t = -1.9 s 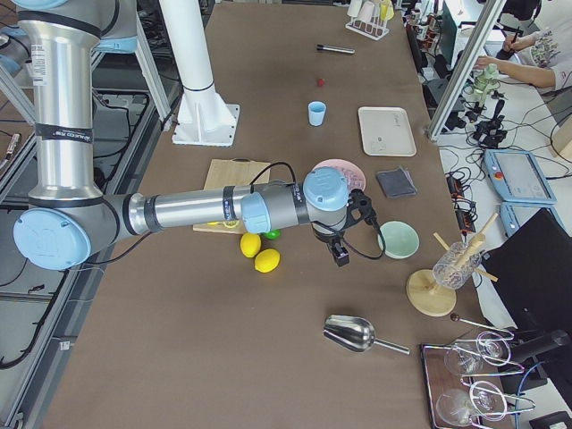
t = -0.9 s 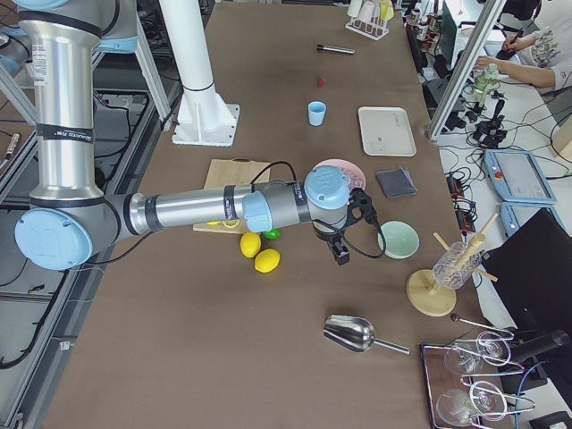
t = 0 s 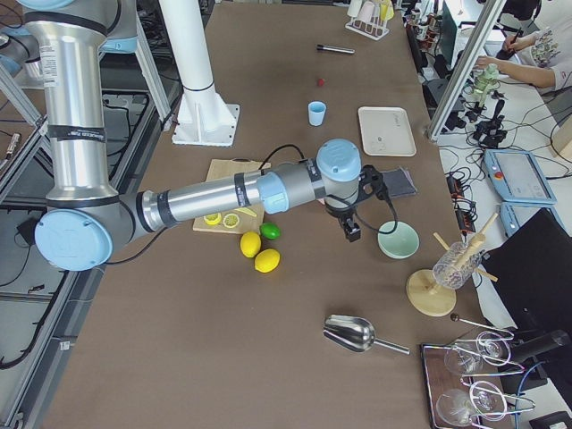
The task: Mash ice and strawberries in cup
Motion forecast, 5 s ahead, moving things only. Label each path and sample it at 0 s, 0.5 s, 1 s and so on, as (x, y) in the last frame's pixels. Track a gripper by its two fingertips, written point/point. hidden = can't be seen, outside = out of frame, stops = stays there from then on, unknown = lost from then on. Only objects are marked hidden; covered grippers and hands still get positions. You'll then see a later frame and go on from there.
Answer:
robot's right gripper: (339, 202)/(353, 227) (350, 161)/(360, 180) (344, 156)/(353, 172) (344, 169)/(353, 184) (343, 172)/(350, 186) (340, 175)/(347, 188) (339, 178)/(345, 190) (340, 179)/(344, 187) (340, 181)/(343, 186) (341, 181)/(343, 186) (341, 175)/(343, 181)

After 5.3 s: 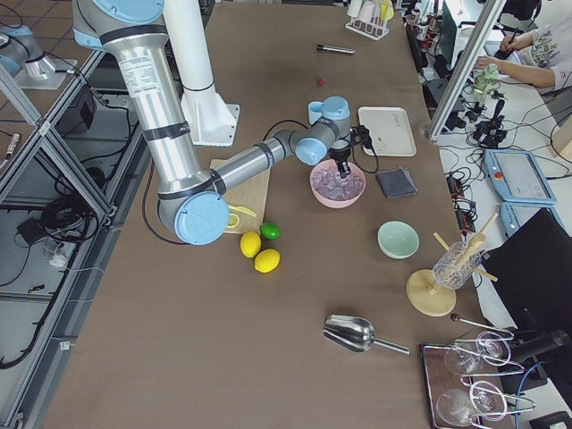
clear ice cube: (344, 176) (337, 149) (329, 123) (322, 97) (322, 100) (322, 103) hidden hidden hidden hidden hidden
robot's right gripper: (340, 162)/(343, 168) (335, 113)/(336, 118) (328, 92)/(328, 96) (323, 93)/(323, 97) (322, 94)/(322, 101) (327, 89)/(330, 104) (322, 113)/(331, 128) (329, 141)/(339, 156) (334, 163)/(348, 177) (329, 173)/(343, 186) (327, 177)/(340, 190)

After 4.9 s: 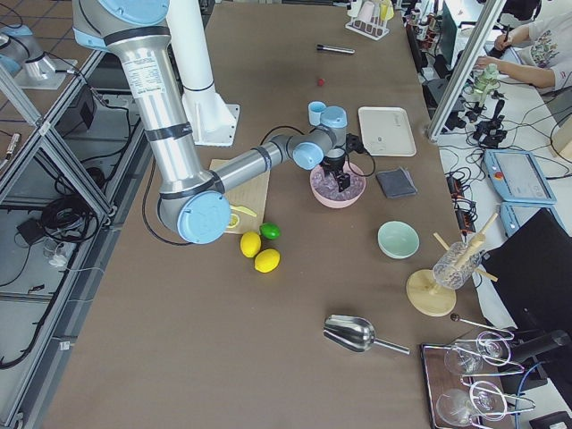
clear ice cube: (329, 190) (329, 190) (329, 190) (329, 190) (329, 190) (329, 190) (329, 190) (327, 190) (325, 186) (327, 161) (329, 127)
robot's right gripper: (327, 176)/(341, 190) (328, 180)/(339, 191) (329, 182)/(337, 190) (331, 182)/(336, 188) (331, 180)/(338, 187) (333, 181)/(340, 188) (326, 183)/(333, 191) (322, 185)/(330, 192) (322, 187)/(326, 191) (324, 166)/(327, 170) (331, 116)/(333, 120)

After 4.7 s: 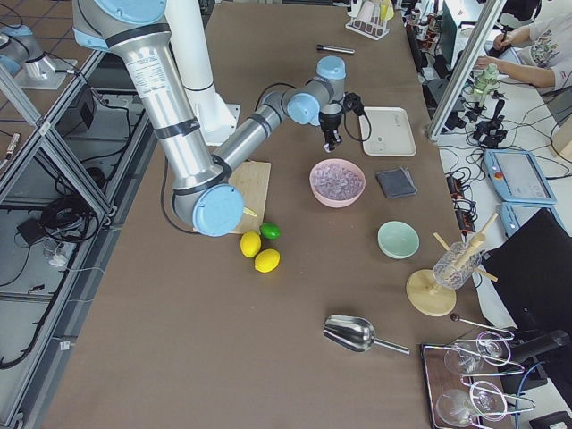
clear ice cube: (328, 148) (330, 108) (328, 105) (324, 105) (322, 106) (321, 109) hidden hidden hidden hidden hidden
robot's right gripper: (329, 140)/(331, 145) (332, 102)/(333, 106) (329, 94)/(330, 98) (325, 96)/(326, 100) (321, 102)/(322, 106) (321, 101)/(323, 106) (331, 88)/(335, 102) (337, 119)/(344, 135) (328, 155)/(339, 171) (324, 169)/(336, 184) (325, 176)/(336, 190)

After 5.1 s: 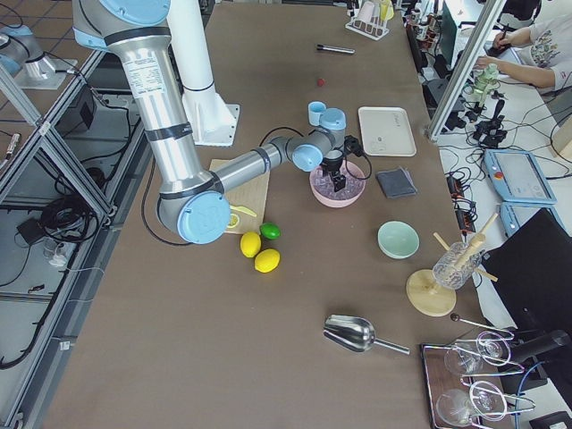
clear ice cube: (341, 188) (341, 185) (342, 183) (343, 183) (345, 183) (346, 182) (345, 182) (346, 174) (348, 164) (337, 136) (324, 105)
robot's right gripper: (326, 176)/(336, 190) (327, 177)/(335, 189) (336, 179)/(338, 181) (340, 174)/(342, 177) (336, 169)/(344, 181) (335, 171)/(343, 183) (337, 174)/(341, 182) (338, 175)/(340, 179) (341, 164)/(344, 168) (338, 127)/(340, 131) (322, 99)/(323, 103)

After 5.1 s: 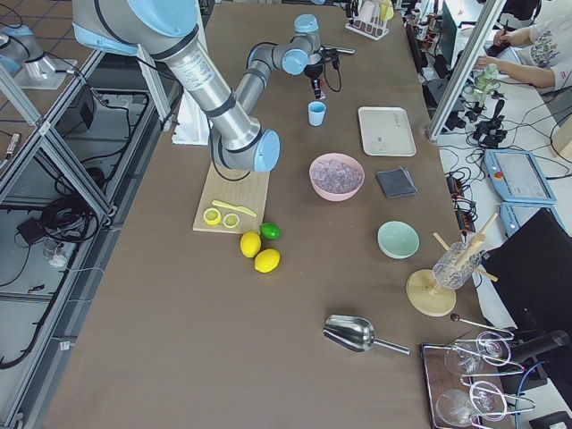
clear ice cube: (321, 97) (316, 99) (314, 102) (315, 106) (316, 108) hidden hidden hidden hidden hidden hidden
robot's left gripper: (353, 17)/(349, 24) (353, 17)/(349, 25) (352, 21)/(348, 28) (352, 22)/(348, 29) (354, 22)/(350, 29) (348, 36)/(343, 43) (332, 61)/(327, 69) (322, 73)/(318, 81) (320, 75)/(316, 84) (319, 79)/(317, 84) (320, 80)/(319, 84)
robot's right gripper: (318, 94)/(318, 98) (311, 95)/(311, 98) (312, 100)/(312, 103) (313, 102)/(314, 105) (316, 97)/(317, 107) (330, 105)/(333, 120) (343, 137)/(350, 155) (351, 157)/(359, 176) stops

